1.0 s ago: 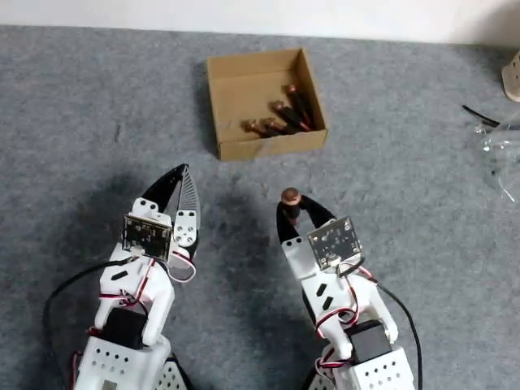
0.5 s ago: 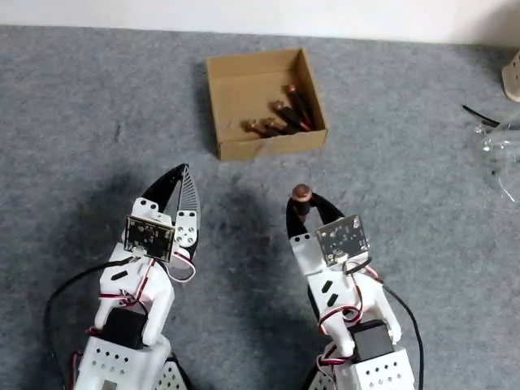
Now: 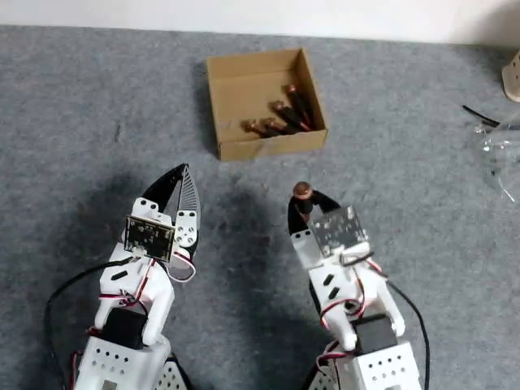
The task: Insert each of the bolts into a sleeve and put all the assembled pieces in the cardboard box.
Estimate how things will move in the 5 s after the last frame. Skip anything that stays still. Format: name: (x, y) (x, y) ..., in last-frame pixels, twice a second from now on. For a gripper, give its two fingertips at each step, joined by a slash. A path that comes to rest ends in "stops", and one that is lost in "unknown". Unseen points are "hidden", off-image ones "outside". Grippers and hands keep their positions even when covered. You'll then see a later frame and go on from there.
copper-colored bolt in black sleeve: (304, 200) (288, 132) (298, 112) (302, 102) (298, 106) (295, 108) stops
right gripper: (293, 197)/(311, 193) (279, 132)/(294, 126) (291, 113)/(305, 109) (296, 104)/(310, 100) (292, 109)/(305, 102) (292, 109)/(308, 101) (298, 102)/(319, 94) (323, 96)/(349, 90) (345, 103)/(375, 99) (338, 157)/(366, 152) (330, 211)/(357, 206)

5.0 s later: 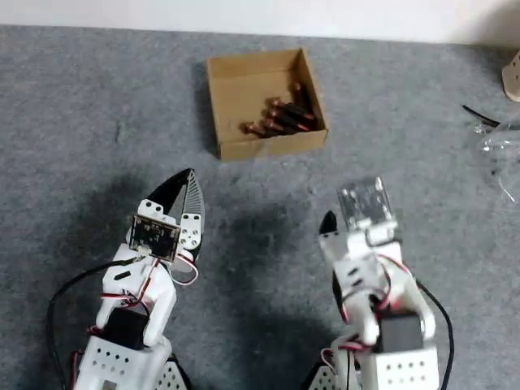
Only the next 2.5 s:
left gripper: (190, 169)/(193, 171) (190, 169)/(193, 171) (184, 228)/(188, 230) (170, 245)/(174, 247) (157, 263)/(161, 264) (146, 276)/(150, 277)
right gripper: (330, 211)/(357, 206) (337, 236)/(361, 232) (335, 253)/(358, 250) (338, 261)/(361, 259) (342, 269)/(364, 267) (344, 275)/(366, 274)

